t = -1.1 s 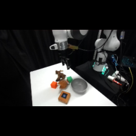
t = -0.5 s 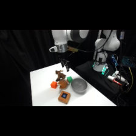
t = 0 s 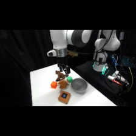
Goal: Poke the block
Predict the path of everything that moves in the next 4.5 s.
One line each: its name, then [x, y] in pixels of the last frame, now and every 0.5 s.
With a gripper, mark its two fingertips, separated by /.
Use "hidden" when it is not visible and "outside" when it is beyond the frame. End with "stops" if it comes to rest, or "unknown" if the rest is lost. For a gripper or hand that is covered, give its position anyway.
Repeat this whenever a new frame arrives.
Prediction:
black robot gripper: [61, 71]/[67, 76] [60, 78]/[63, 80] [60, 84]/[60, 84] [60, 88]/[61, 89] [62, 92]/[63, 92] [64, 95]/[65, 95] [64, 96]/[65, 97] [65, 96]/[65, 97] [65, 91]/[65, 92] [65, 87]/[65, 88]

